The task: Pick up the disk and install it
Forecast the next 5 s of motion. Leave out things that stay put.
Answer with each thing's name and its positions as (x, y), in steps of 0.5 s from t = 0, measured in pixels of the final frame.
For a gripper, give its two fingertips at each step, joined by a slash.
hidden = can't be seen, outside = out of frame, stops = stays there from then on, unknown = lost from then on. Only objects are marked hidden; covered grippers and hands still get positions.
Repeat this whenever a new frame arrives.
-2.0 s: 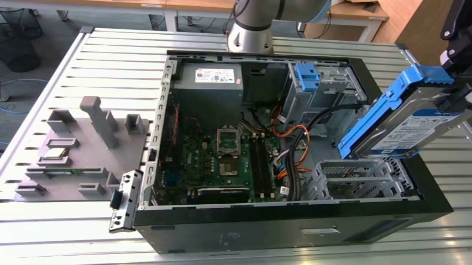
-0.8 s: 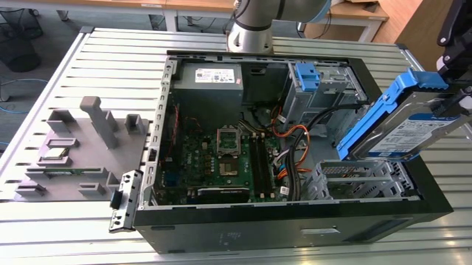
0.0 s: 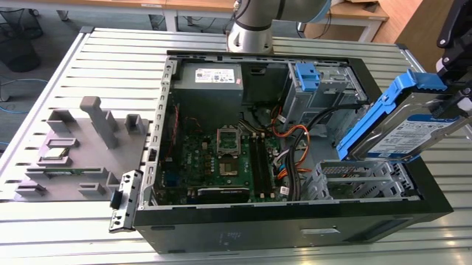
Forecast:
hard disk in blue caddy: (403, 121) (402, 122) (402, 122) (402, 122) (400, 124) (397, 127) (395, 129) stops
gripper: (431, 91)/(441, 110) (430, 92)/(440, 111) (429, 93)/(440, 111) (429, 93)/(439, 112) (427, 95)/(437, 114) (424, 98)/(434, 117) (422, 100)/(432, 119) stops

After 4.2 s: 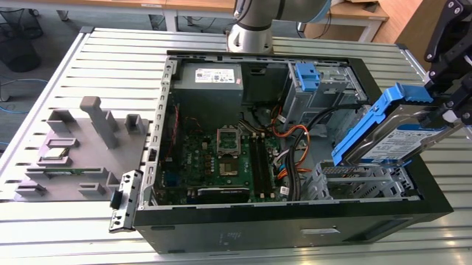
hard disk in blue caddy: (394, 130) (393, 130) (392, 131) (391, 132) (391, 132) (390, 133) (390, 133) (388, 135) stops
gripper: (420, 102)/(430, 120) (420, 102)/(429, 120) (420, 102)/(429, 120) (418, 104)/(428, 122) (417, 106)/(426, 124) (416, 105)/(425, 124) (415, 106)/(424, 124) (413, 108)/(422, 126) (412, 109)/(421, 127) stops

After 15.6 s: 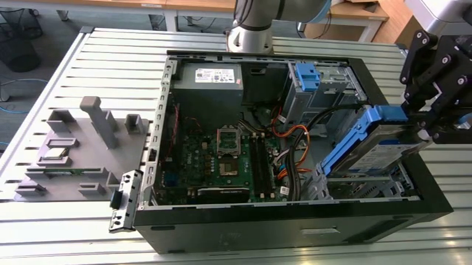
hard disk in blue caddy: (377, 144) (375, 145) (374, 147) (372, 149) (369, 152) (367, 153) (365, 155) (358, 162) (352, 168) (345, 175) (341, 179)
gripper: (400, 118)/(409, 136) (398, 121)/(407, 139) (398, 122)/(406, 139) (394, 126)/(402, 143) (390, 130)/(398, 147) (388, 133)/(396, 150) (386, 134)/(394, 151) (383, 138)/(390, 155) (380, 141)/(387, 158) (380, 141)/(387, 158) (379, 137)/(390, 162)

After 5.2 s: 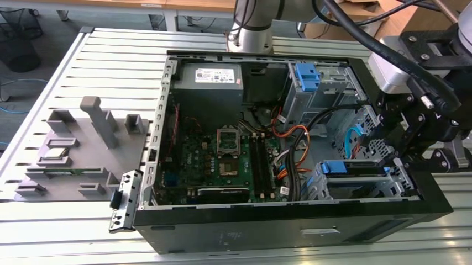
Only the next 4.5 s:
gripper: (379, 137)/(390, 162) (377, 139)/(387, 164) (375, 141)/(385, 166) (372, 142)/(382, 167) (368, 142)/(378, 167) (367, 143)/(376, 167) (364, 143)/(373, 167) (362, 145)/(371, 168) stops

